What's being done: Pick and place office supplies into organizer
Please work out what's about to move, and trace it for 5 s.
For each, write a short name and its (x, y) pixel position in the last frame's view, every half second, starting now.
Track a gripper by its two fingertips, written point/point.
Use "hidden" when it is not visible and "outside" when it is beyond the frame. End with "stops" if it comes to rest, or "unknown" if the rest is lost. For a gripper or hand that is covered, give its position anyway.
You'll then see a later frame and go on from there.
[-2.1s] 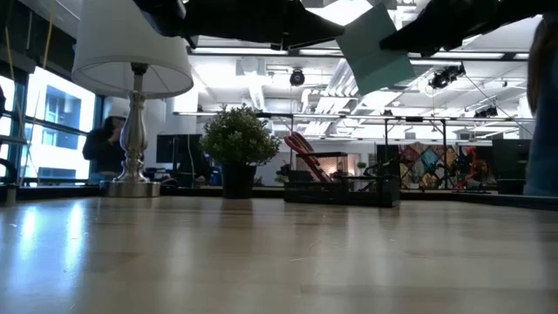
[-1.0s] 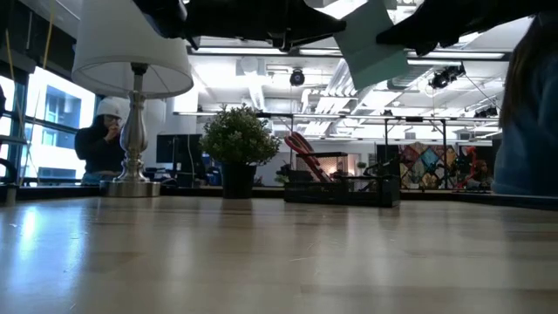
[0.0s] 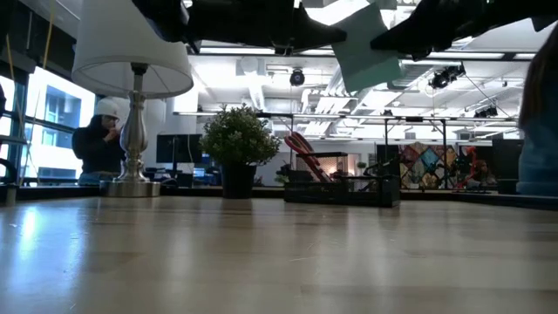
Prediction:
green sticky note pad: (365, 48) (361, 43) (358, 40) (356, 43) (355, 44) (355, 44) (357, 41) (360, 36) stops
robot's left gripper: (344, 37)/(344, 37) (341, 40)/(341, 40) (340, 27)/(340, 27) (341, 29)/(341, 29) (342, 31)/(342, 31) (342, 27)/(342, 27) (346, 22)/(346, 22) (347, 20)/(347, 20) (349, 15)/(349, 15) (347, 22)/(347, 22) (350, 20)/(350, 20)
robot's right gripper: (371, 47)/(371, 47) (372, 51)/(371, 59) (374, 57)/(373, 67) (372, 32)/(368, 45) (373, 42)/(370, 53) (384, 85)/(383, 89) (378, 64)/(376, 72) (374, 49)/(371, 57) (360, 69)/(358, 75) (356, 51)/(354, 60) (353, 59)/(352, 68)

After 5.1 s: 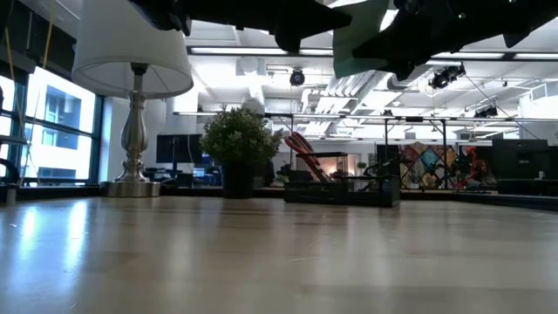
green sticky note pad: (362, 37) (362, 35) (361, 34) (361, 34) (360, 40) (358, 45) (357, 52) (352, 57) (350, 67) (341, 63) (335, 11)
robot's left gripper: (350, 20)/(350, 20) (350, 22)/(350, 22) (350, 23)/(350, 23) (353, 35)/(353, 35) (351, 38)/(351, 38) (350, 42)/(350, 42) (347, 55)/(347, 55) (347, 64)/(347, 64) (342, 61)/(342, 61) (333, 57)/(333, 57) outside
robot's right gripper: (353, 56)/(351, 64) (351, 57)/(351, 65) (350, 52)/(350, 53) (351, 42)/(351, 43) (354, 41)/(353, 44) (360, 30)/(352, 42) (362, 31)/(352, 48) (356, 39)/(350, 54) (366, 83)/(362, 93) (378, 115)/(375, 116) (379, 83)/(375, 69)

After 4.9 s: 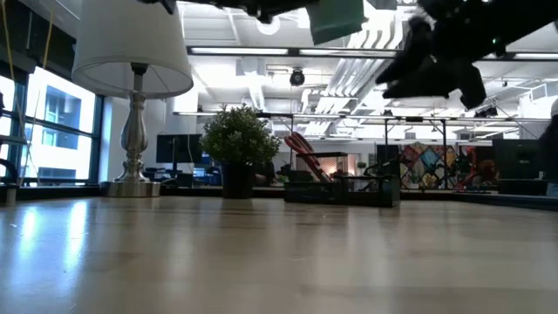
green sticky note pad: (334, 14) (338, 1) (338, 2) (340, 2) (341, 4) (339, 8) (338, 12) (337, 13) (339, 8) stops
robot's left gripper: (320, 2)/(320, 2) outside outside outside outside outside outside outside outside outside outside
robot's right gripper: (382, 99)/(376, 88) (380, 4)/outside outside outside (367, 2)/outside outside outside (351, 19)/(351, 1) (352, 7)/outside (355, 26)/(352, 8) (359, 17)/(353, 1)

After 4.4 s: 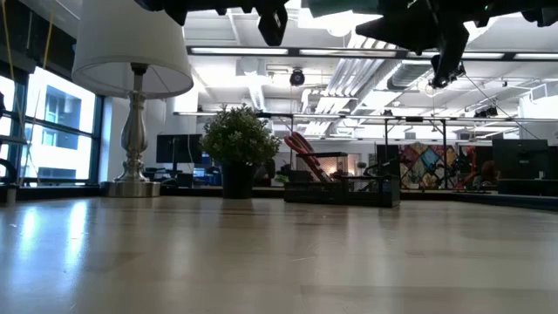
green sticky note pad: (340, 3) (338, 4) (336, 5) (337, 7) (338, 7) (339, 7) (340, 9) (340, 17) (344, 38) (367, 107) (372, 153)
robot's left gripper: outside outside outside outside outside outside outside (326, 12)/(326, 12) (320, 37)/(320, 37) (293, 60)/(293, 60) (294, 60)/(294, 60)
robot's right gripper: (355, 30)/(352, 12) (358, 17)/(353, 0) (357, 2)/outside (354, 5)/outside (355, 6)/outside (349, 3)/outside (350, 2)/outside outside (343, 17)/(343, 17) (361, 104)/(361, 104) (368, 148)/(368, 148)

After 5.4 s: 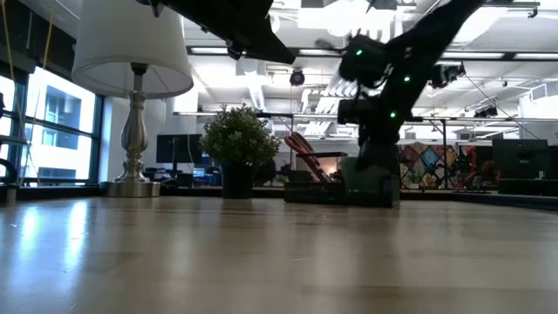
green sticky note pad: (365, 178) (368, 183) (370, 189) (374, 192) (380, 191) (380, 191) (377, 190) (374, 190) stops
robot's right gripper: (358, 168)/(358, 168) (362, 178)/(362, 178) (359, 195)/(359, 193) (359, 205)/(359, 199) (364, 180)/(366, 175) (331, 180)/(338, 182) (358, 200)/(361, 196) (354, 195)/(358, 193) (346, 194)/(351, 193) (336, 186)/(341, 185) (336, 186)/(340, 185)

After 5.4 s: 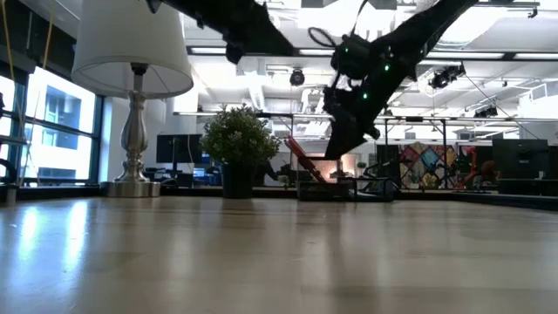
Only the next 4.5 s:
robot's left gripper: (293, 57)/(293, 57) (267, 8)/(267, 8) outside outside outside (137, 58)/(137, 58) (144, 65)/(144, 65) stops
robot's right gripper: (327, 160)/(332, 160) (349, 122)/(351, 122) (379, 68)/(379, 68) (423, 52)/(423, 52) (435, 58)/(435, 58) (427, 88)/(427, 88) stops

